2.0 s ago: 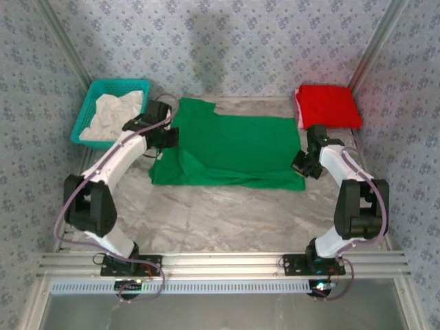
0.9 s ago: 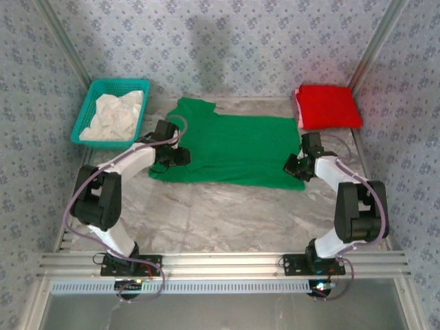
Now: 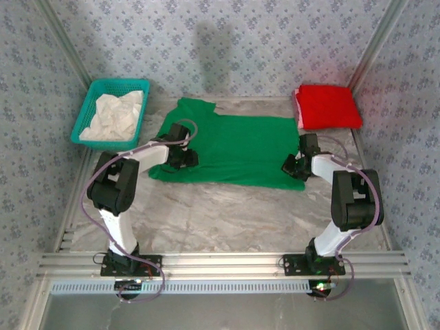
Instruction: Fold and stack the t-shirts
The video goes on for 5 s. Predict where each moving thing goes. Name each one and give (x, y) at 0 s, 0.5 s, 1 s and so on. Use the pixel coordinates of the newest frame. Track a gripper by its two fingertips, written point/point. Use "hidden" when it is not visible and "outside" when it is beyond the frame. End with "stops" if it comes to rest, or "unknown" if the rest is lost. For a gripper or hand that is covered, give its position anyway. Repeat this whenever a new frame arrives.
green t-shirt: (226, 146) (226, 146) (226, 146) (226, 146) (226, 146) (226, 146) (227, 149) (227, 159) (228, 167) (229, 171) (229, 173)
robot's left gripper: (186, 164)/(195, 162) (195, 152)/(195, 152) (199, 134)/(209, 134) (184, 145)/(194, 144) (211, 137)/(219, 136) (181, 147)/(189, 145) (166, 173)/(170, 172) (165, 193)/(169, 191) (168, 153)/(171, 152) (178, 163)/(179, 163) (175, 131)/(181, 129)
robot's right gripper: (286, 171)/(287, 171) (287, 171)/(287, 171) (287, 171)/(287, 171) (287, 169)/(287, 170) (286, 169)/(287, 169) (286, 172)/(287, 172) (284, 180)/(285, 180) (292, 193)/(292, 194) (283, 159)/(284, 160) (279, 166)/(279, 166) (281, 160)/(282, 160)

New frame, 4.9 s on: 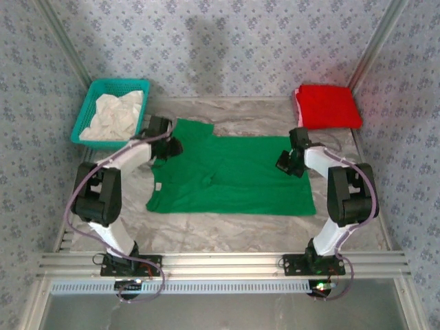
robot's left gripper: (174, 152)/(179, 150) (173, 115)/(184, 112) (171, 124)/(185, 119) (181, 121)/(183, 120) (197, 134)/(197, 134) (178, 144)/(189, 145) (207, 140)/(222, 146) (204, 149)/(211, 151) (205, 144)/(205, 144) (184, 129)/(184, 129) (180, 127)/(180, 127)
robot's right gripper: (282, 169)/(283, 170) (280, 138)/(282, 139) (280, 139)/(283, 140) (282, 141)/(285, 142) (283, 145)/(286, 146) (283, 144)/(285, 146) (283, 144)/(286, 146) (284, 146)/(286, 148) (289, 144)/(293, 147) (299, 131)/(305, 135) (294, 133)/(302, 137)

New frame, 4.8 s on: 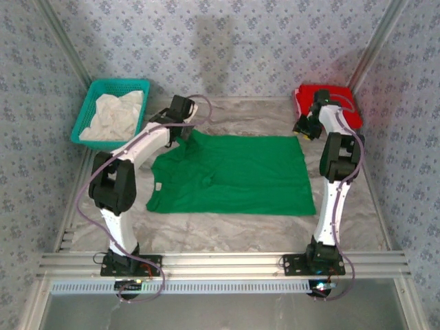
green t-shirt: (231, 175) (230, 173) (230, 171) (229, 166) (229, 161) (229, 163) (229, 168) (229, 171) (232, 165) (233, 162) (232, 167)
robot's left gripper: (180, 126)/(180, 126) (179, 121)/(179, 121) (174, 112)/(174, 112) (171, 105)/(171, 105) (164, 124)/(164, 124) (166, 124)/(166, 124) (162, 143)/(162, 143) (163, 151)/(163, 151) (168, 140)/(168, 140) (170, 121)/(170, 121) (168, 137)/(168, 137)
robot's right gripper: (296, 132)/(304, 136) (289, 135)/(294, 137) (292, 134)/(292, 135) (293, 121)/(293, 121) (296, 123)/(297, 123) (298, 137)/(299, 137) (298, 148)/(299, 148) (299, 155)/(299, 155) (302, 140)/(303, 140) (302, 122)/(303, 122) (302, 140)/(302, 140)

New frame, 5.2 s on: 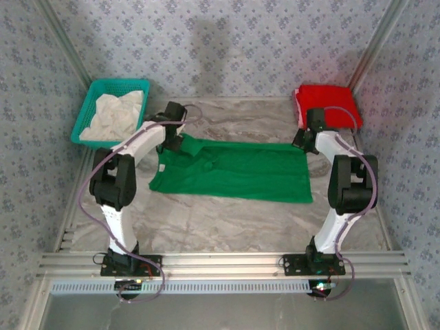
robot's left gripper: (167, 143)/(167, 143) (167, 153)/(167, 153) (162, 155)/(169, 157) (169, 153)/(181, 156) (181, 165)/(195, 165) (184, 168)/(200, 164) (200, 154)/(200, 154) (198, 165)/(203, 164) (175, 163)/(186, 160) (178, 169)/(183, 167) (175, 167)/(175, 167)
robot's right gripper: (303, 144)/(303, 144) (303, 157)/(303, 157) (306, 159)/(309, 160) (293, 162)/(295, 163) (292, 161)/(294, 162) stops

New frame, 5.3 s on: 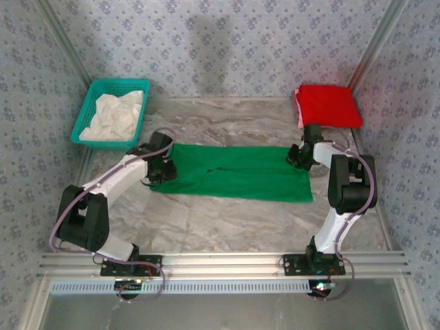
green t-shirt: (232, 173) (232, 173) (231, 172) (226, 169) (221, 168) (221, 170) (223, 175) (228, 173) (231, 169) (231, 165) (227, 157)
robot's left gripper: (166, 177)/(171, 176) (171, 144)/(176, 143) (175, 163)/(178, 162) (186, 132)/(189, 131) (195, 103)/(201, 101) (179, 127)/(185, 124) (193, 127)/(198, 125) (209, 112)/(215, 110) (199, 119)/(201, 118) (206, 138)/(206, 138) (209, 123)/(209, 123)
robot's right gripper: (289, 161)/(291, 162) (285, 156)/(287, 157) (291, 158)/(291, 158) (280, 185)/(280, 185) (248, 200)/(249, 200) (238, 154)/(238, 154) (243, 167)/(243, 167) (249, 158)/(249, 158) (250, 153)/(250, 153) (247, 148)/(247, 148) (244, 138)/(244, 139)

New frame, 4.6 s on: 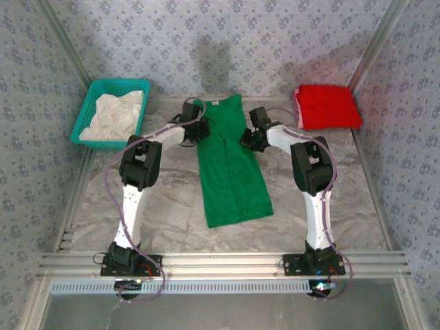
green t-shirt: (230, 164) (226, 155) (226, 154) (226, 154) (226, 154) (226, 154) (226, 154) (225, 151) (224, 153) stops
robot's left gripper: (207, 133)/(207, 133) (207, 124)/(209, 123) (183, 147)/(195, 144) (187, 207)/(199, 204) (195, 207)/(205, 205) (198, 209)/(204, 207) (199, 209)/(200, 208) (201, 196)/(201, 196) (198, 196)/(198, 196) (191, 213)/(191, 213) (194, 193)/(194, 193)
robot's right gripper: (246, 145)/(246, 145) (244, 138)/(244, 139) (249, 164)/(258, 167) (259, 199)/(269, 204) (256, 199)/(265, 203) (252, 199)/(260, 203) (254, 202)/(256, 203) (251, 197)/(252, 197) (249, 196)/(250, 197) (249, 217)/(250, 217) (252, 193)/(253, 193)

